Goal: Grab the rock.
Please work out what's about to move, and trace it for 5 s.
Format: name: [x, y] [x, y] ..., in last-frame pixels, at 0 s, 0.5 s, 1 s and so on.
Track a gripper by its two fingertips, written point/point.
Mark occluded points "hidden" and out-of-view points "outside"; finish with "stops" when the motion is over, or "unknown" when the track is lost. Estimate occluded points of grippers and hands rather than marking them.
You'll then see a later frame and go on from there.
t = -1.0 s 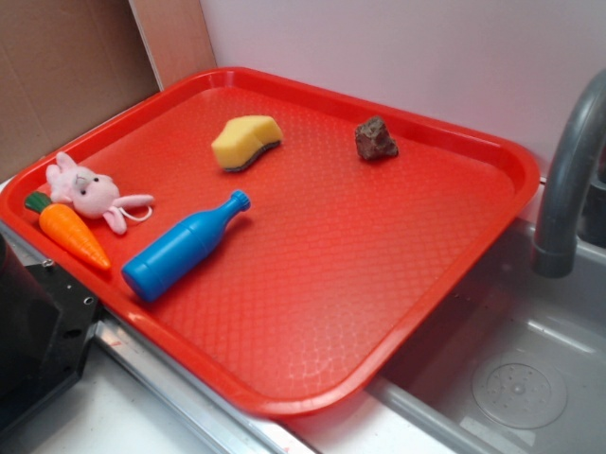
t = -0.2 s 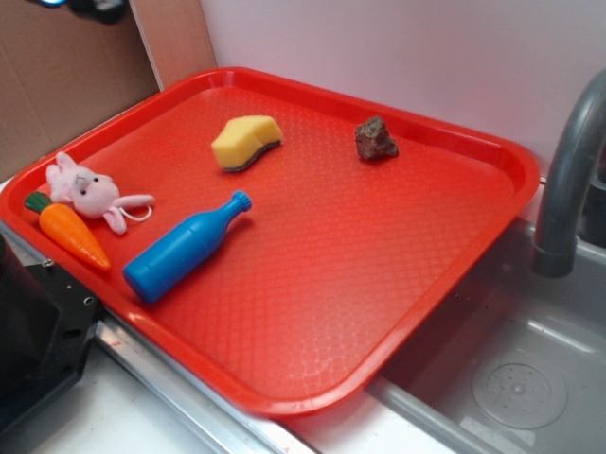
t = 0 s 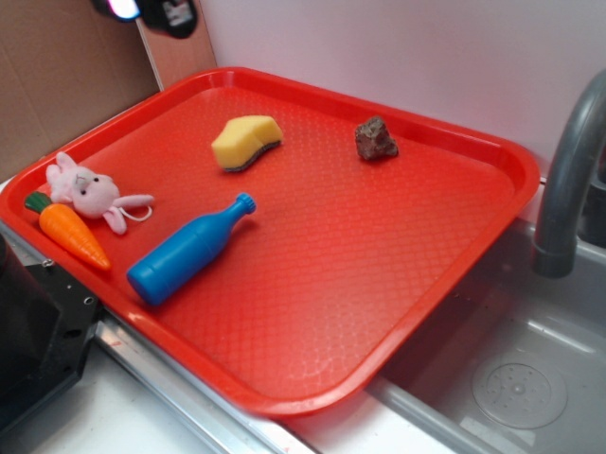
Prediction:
robot's right gripper: [146, 25]/[191, 37] [255, 65]/[304, 79] [320, 100]/[368, 117] [367, 132]/[403, 148] [346, 130]/[378, 147] [233, 21]/[246, 28] [258, 17]/[272, 31] [325, 84]/[335, 116] [350, 124]/[359, 157] [374, 142]/[382, 176] [354, 132]/[364, 156]

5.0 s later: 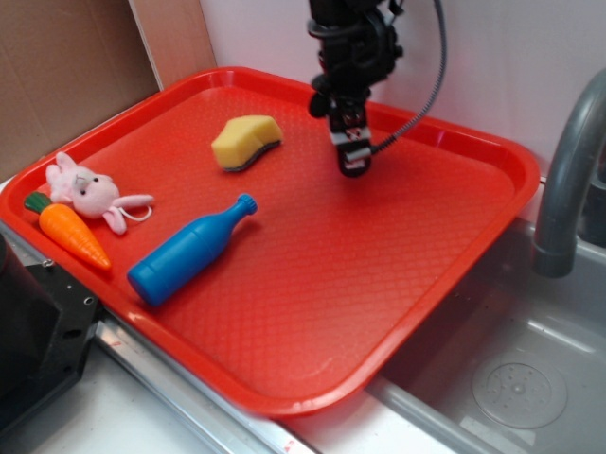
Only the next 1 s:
robot's right gripper: [354, 132]/[364, 156] [218, 51]/[250, 74] [116, 1]/[162, 16]

